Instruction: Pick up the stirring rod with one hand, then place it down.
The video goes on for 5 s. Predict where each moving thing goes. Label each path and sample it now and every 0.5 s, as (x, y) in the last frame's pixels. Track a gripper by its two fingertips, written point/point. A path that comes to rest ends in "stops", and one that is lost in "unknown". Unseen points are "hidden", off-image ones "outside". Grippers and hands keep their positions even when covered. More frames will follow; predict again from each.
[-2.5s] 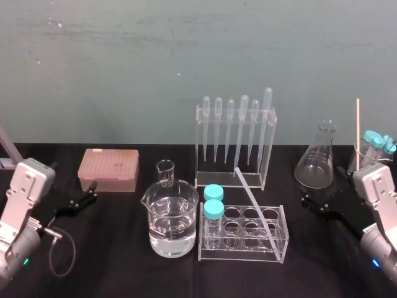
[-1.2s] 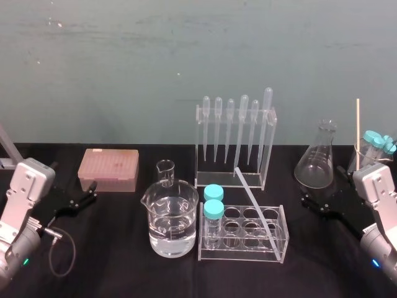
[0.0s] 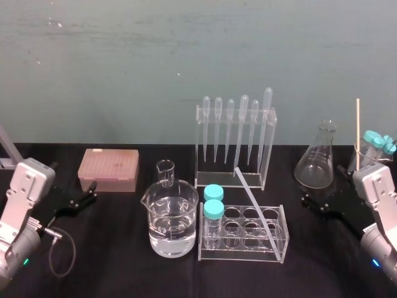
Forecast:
translucent white stirring rod: (258, 214) (258, 214) (258, 214) (258, 214) (258, 214) (258, 214) (259, 213) (259, 203) (261, 159) (274, 142) (274, 147)
robot's right gripper: (301, 185)/(335, 168) (292, 148)/(331, 125) (241, 176)/(269, 148) (229, 193)/(251, 172) (229, 193)/(251, 173) (232, 189)/(246, 176) (239, 185)/(243, 181) (242, 181)/(244, 179) (251, 120)/(254, 118) (272, 116)/(275, 114) (272, 117)/(275, 115)

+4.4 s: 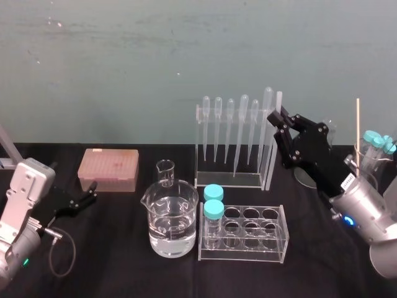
translucent white stirring rod: (274, 141) (274, 147) (274, 146) (274, 146) (274, 145) (274, 145) (274, 145) (275, 149) (277, 165) (274, 177) (268, 187)
robot's right gripper: (272, 111)/(275, 109) (272, 117)/(275, 115) (272, 116)/(275, 114) (272, 116)/(275, 114) (272, 116)/(275, 114) (272, 116)/(275, 114) (272, 116)/(275, 114) (272, 116)/(275, 114) (273, 128)/(275, 126) (267, 154)/(269, 151) (259, 159)/(261, 157)

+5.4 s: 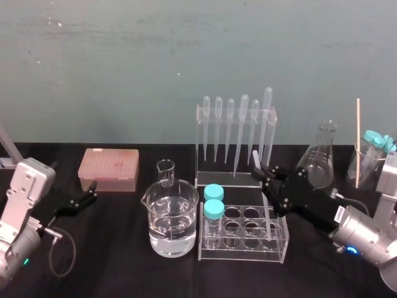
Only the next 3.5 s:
translucent white stirring rod: (263, 195) (261, 204) (261, 206) (258, 212) stops
robot's right gripper: (253, 169)/(254, 166) (249, 179)/(251, 176) (249, 179)/(251, 177) (245, 181)/(252, 171) (240, 188)/(255, 165) (265, 132)/(292, 108) (299, 153)/(329, 140) (298, 168)/(328, 157)

